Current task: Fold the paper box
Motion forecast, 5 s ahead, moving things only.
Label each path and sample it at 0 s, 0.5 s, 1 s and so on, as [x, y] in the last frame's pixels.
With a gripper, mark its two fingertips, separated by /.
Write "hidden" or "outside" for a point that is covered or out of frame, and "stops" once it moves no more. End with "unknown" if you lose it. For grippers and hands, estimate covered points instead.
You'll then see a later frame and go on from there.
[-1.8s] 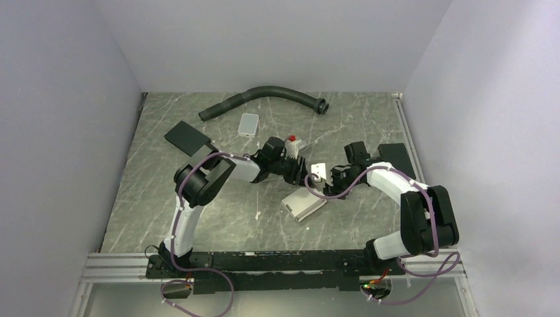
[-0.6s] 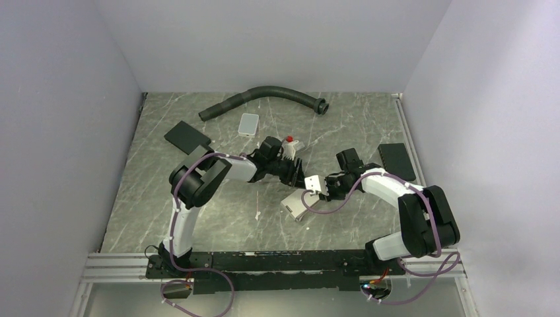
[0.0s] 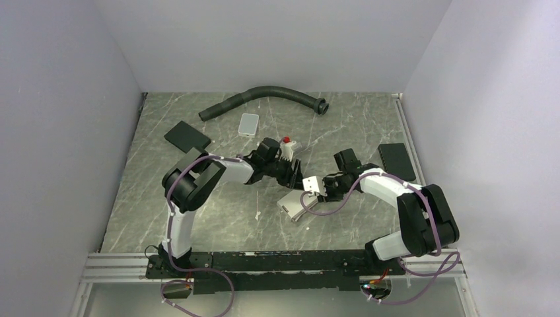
robot's left gripper: [301, 186]/[308, 189] [296, 187]/[304, 190] [285, 189]/[293, 191] [284, 188]/[290, 189] [286, 188]/[290, 189] [288, 190]/[290, 190] [288, 192]/[290, 192] [291, 194]/[292, 194] [291, 194]/[292, 194] [291, 194]/[292, 194] [270, 192]/[277, 192]
robot's right gripper: [321, 200]/[319, 193] [323, 204]/[319, 189] [318, 207]/[309, 188] [303, 220]/[291, 202] [299, 224]/[287, 206] [291, 217]/[285, 207] [289, 221]/[282, 205] [287, 223]/[279, 204] [283, 222]/[276, 207] [279, 219]/[275, 210] [281, 215]/[277, 207]

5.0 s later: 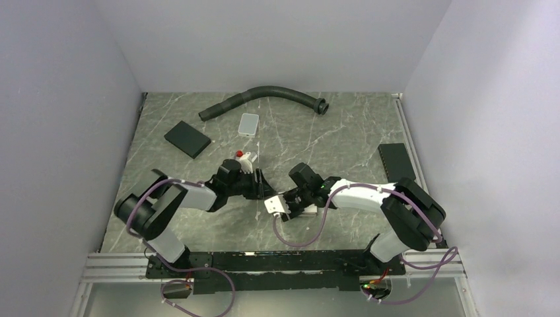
white paper box: [298, 203] [300, 202] [304, 201] [308, 202] [310, 201] [310, 201] [310, 201] stops
robot's left gripper: [268, 192]/[276, 193] [257, 201]/[264, 202] [266, 210]/[274, 214] [266, 206]/[275, 214] [276, 203]/[283, 219] [283, 201]/[288, 219] [286, 197]/[291, 213] [288, 197]/[293, 212] [286, 200]/[291, 215] [292, 202]/[295, 210] [294, 205]/[295, 208]
robot's right gripper: [281, 215]/[277, 206] [284, 216]/[279, 206] [289, 218]/[283, 203] [300, 220]/[291, 200] [307, 216]/[300, 193] [318, 214]/[317, 190] [318, 213]/[318, 190] [317, 212]/[317, 189] [309, 202]/[311, 181] [304, 201]/[307, 187] [305, 195]/[306, 190]

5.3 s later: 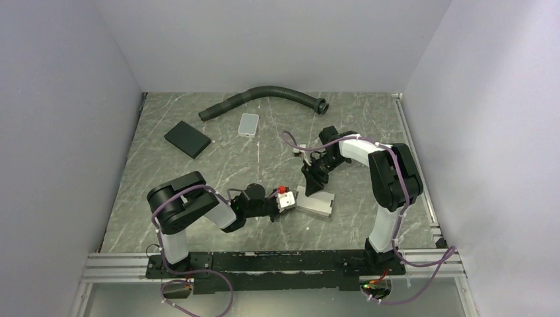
white paper box: [315, 201] [316, 201] [316, 201] [307, 204] [306, 205] [308, 204] [314, 202] [305, 194] [300, 191] stops
robot's left gripper: [295, 207]/[295, 207] [297, 206]/[297, 206] [296, 204]/[299, 207] [284, 202]/[291, 208] [276, 202]/[284, 209] [288, 213]/[298, 215] [298, 211]/[305, 204] [290, 194]/[295, 188] [281, 177]/[287, 171] [280, 191]/[290, 186] [287, 195]/[291, 193]
robot's right gripper: [306, 196]/[307, 191] [307, 195]/[308, 191] [306, 194]/[308, 190] [299, 197]/[301, 193] [297, 198]/[300, 193] [300, 198]/[304, 191] [304, 194]/[307, 190] [302, 187]/[306, 182] [308, 181]/[316, 174] [307, 187]/[313, 186] [305, 191]/[307, 191]

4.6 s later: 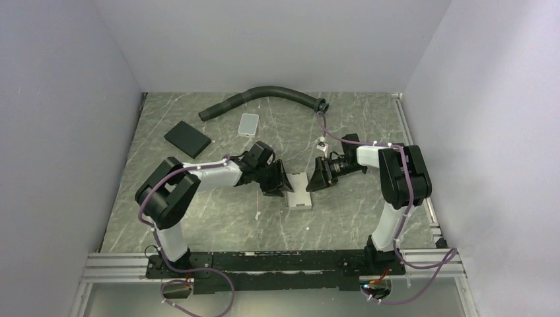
white paper box: [298, 191] [298, 191] [298, 191] [303, 187] [304, 187] [302, 186] [298, 185] [294, 185] [292, 185] stops
robot's left gripper: [282, 194]/[292, 190] [289, 194]/[290, 194] [289, 195]/[290, 194] [293, 192]/[294, 192] [293, 191]/[294, 191] [293, 191]/[293, 191] [290, 192]/[291, 191] [283, 195]/[286, 193] [272, 196]/[275, 193] [249, 189]/[261, 181] [254, 187]/[266, 178]
robot's right gripper: [306, 189]/[311, 189] [305, 190]/[307, 191] [304, 189]/[306, 190] [305, 183]/[311, 185] [308, 180]/[315, 180] [305, 182]/[312, 182] [301, 183]/[305, 183] [293, 182]/[297, 179] [289, 184]/[293, 179] [286, 188]/[289, 181] [285, 191]/[288, 183]

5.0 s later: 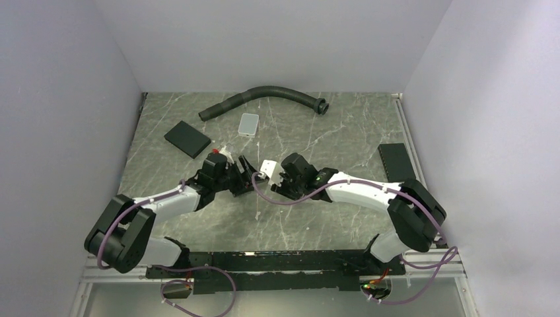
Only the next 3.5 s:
white paper box: [288, 186] [285, 194] [283, 200] [282, 195] [281, 191] stops
robot's left gripper: [253, 187]/[265, 179] [249, 189]/[262, 181] [258, 210]/[269, 204] [268, 208]/[277, 203] [271, 184]/[276, 180] [270, 179]/[276, 176] [241, 163]/[259, 159] [212, 159]/[233, 159]
robot's right gripper: [285, 193]/[288, 184] [283, 212]/[287, 190] [289, 190]/[299, 174] [292, 197]/[294, 196] [289, 199]/[291, 198] [292, 192]/[297, 192] [306, 173]/[317, 165] [339, 152]/[361, 143]

